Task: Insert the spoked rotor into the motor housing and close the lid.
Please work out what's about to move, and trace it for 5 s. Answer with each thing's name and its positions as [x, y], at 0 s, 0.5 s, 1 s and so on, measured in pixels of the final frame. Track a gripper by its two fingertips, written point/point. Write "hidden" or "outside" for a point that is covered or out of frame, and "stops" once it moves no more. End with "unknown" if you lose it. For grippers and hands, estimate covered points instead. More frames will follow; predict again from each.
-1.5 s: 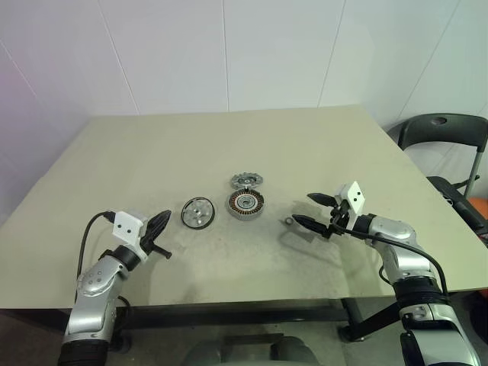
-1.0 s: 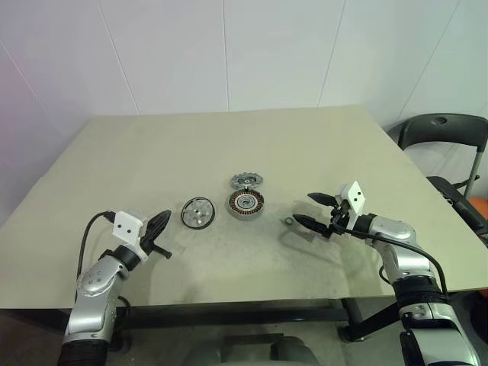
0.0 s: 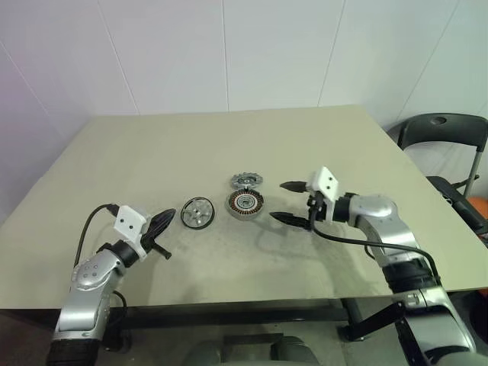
motor housing with copper coils: [246, 204] [246, 204] [246, 204] [246, 204] [246, 204] [243, 207] [241, 225] [235, 234] [233, 239] stops
gray motor lid: [246, 181] [246, 181] [246, 181] [246, 181] [245, 181] [236, 186] [235, 201] [233, 207] stops
right gripper: [279, 185]/[268, 213] [262, 193]/[259, 218] [244, 201]/[250, 223] [243, 203]/[247, 225] [246, 207]/[249, 217] [249, 212]/[250, 220] [248, 234]/[249, 242] [246, 231]/[247, 244] [252, 204]/[254, 231] [275, 195]/[267, 220] [286, 210]/[277, 231]

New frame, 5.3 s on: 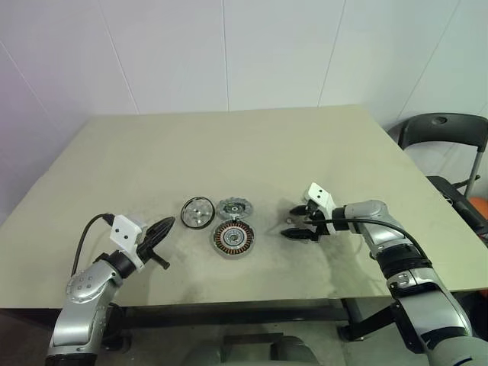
small metal bearing: [288, 220] [288, 220] [263, 218] [244, 227] [228, 235] [230, 236] [231, 236] [231, 236] [232, 236] [235, 237] [237, 237]
left gripper: [173, 217]/[175, 218] [172, 214]/[175, 216] [173, 213]/[175, 214] [183, 223]/[185, 225] [191, 231]/[193, 234] [191, 234]/[193, 236] [186, 229]/[203, 245] [179, 229]/[201, 251] [173, 232]/[195, 255] stops
right gripper: [289, 211]/[280, 232] [287, 218]/[284, 224] [262, 213]/[261, 222] [241, 223]/[241, 231] [225, 231]/[225, 238] [227, 233]/[226, 239] [228, 233]/[228, 239] [229, 233]/[228, 239] [230, 228]/[231, 241] [229, 218]/[231, 243] [232, 217]/[233, 240]

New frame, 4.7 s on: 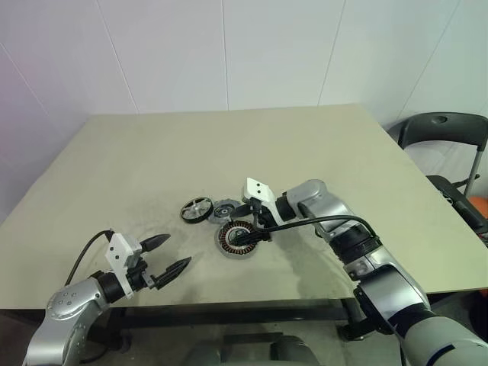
right gripper: [229, 214]/[230, 243] [235, 219]/[236, 238] [241, 224]/[242, 232] [241, 226]/[242, 230] [236, 225]/[236, 229] [230, 224]/[230, 229] [230, 225]/[230, 230] [229, 224]/[229, 228] stops

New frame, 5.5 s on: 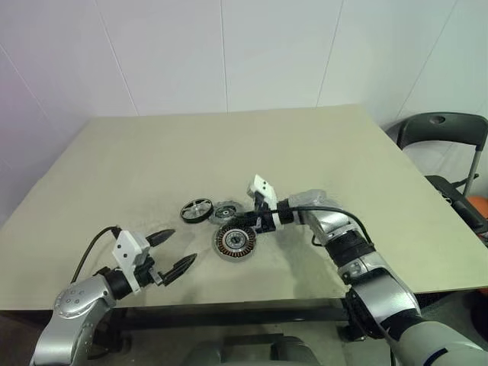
left gripper: [175, 230]/[197, 254] [177, 230]/[199, 253] [172, 231]/[194, 254] [172, 233]/[193, 256] [172, 235]/[193, 258] [171, 236]/[192, 259] [173, 235]/[194, 258] [166, 232]/[188, 252] [154, 221]/[178, 230] [171, 221]/[185, 215] [188, 220]/[191, 200]
right gripper: [226, 222]/[226, 226] [225, 217]/[225, 220] [228, 221]/[227, 224] [231, 236]/[231, 239] [226, 223]/[226, 226] [230, 235]/[230, 238] [227, 231]/[227, 234] [233, 201]/[232, 205] [254, 199]/[252, 210] [257, 198]/[256, 217] [260, 197]/[260, 224]

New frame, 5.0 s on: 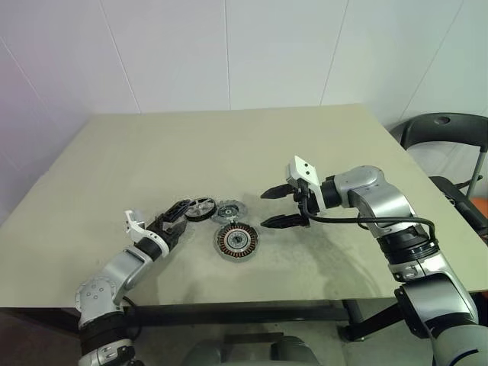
spoked rotor: [200, 209] [201, 209] [198, 206] [191, 208] [200, 175] [232, 194] [234, 210] [236, 223] [234, 226] [238, 229] [239, 234]
left gripper: [188, 220]/[191, 200] [194, 222]/[197, 197] [193, 213]/[194, 208] [186, 217]/[187, 212] [191, 185]/[193, 181] [222, 204]/[224, 199] [226, 219]/[228, 214] [229, 230]/[230, 226] [227, 232]/[228, 228] [228, 235]/[230, 231] [228, 238]/[230, 234]
right gripper: [260, 197]/[260, 224] [260, 196]/[260, 223] [259, 194]/[258, 222] [258, 192]/[256, 220] [260, 191]/[258, 218] [282, 189]/[278, 215] [284, 194]/[280, 220] [286, 199]/[282, 224] [285, 198]/[281, 224] stops

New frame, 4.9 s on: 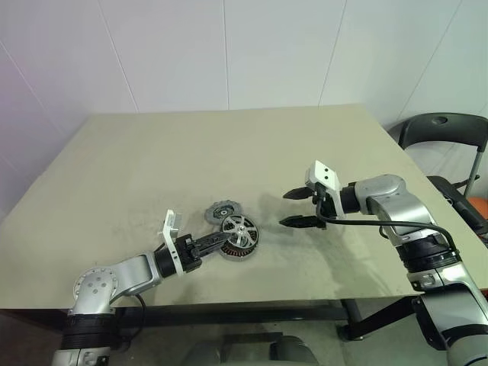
left gripper: [230, 237]/[232, 233] [220, 243]/[222, 239] [177, 220]/[195, 232] [165, 214]/[187, 232] [164, 217]/[186, 234] [164, 217]/[186, 235] [164, 217]/[186, 234] [164, 217]/[186, 234] [164, 217]/[186, 235] stops
right gripper: [282, 197]/[278, 223] [281, 197]/[277, 223] [255, 205]/[253, 217] [241, 234]/[242, 239] [229, 220]/[229, 223] [223, 224]/[223, 228] [227, 231]/[227, 235] [232, 223]/[233, 227] [254, 213]/[263, 230] [249, 225]/[272, 239] [247, 230]/[262, 238]

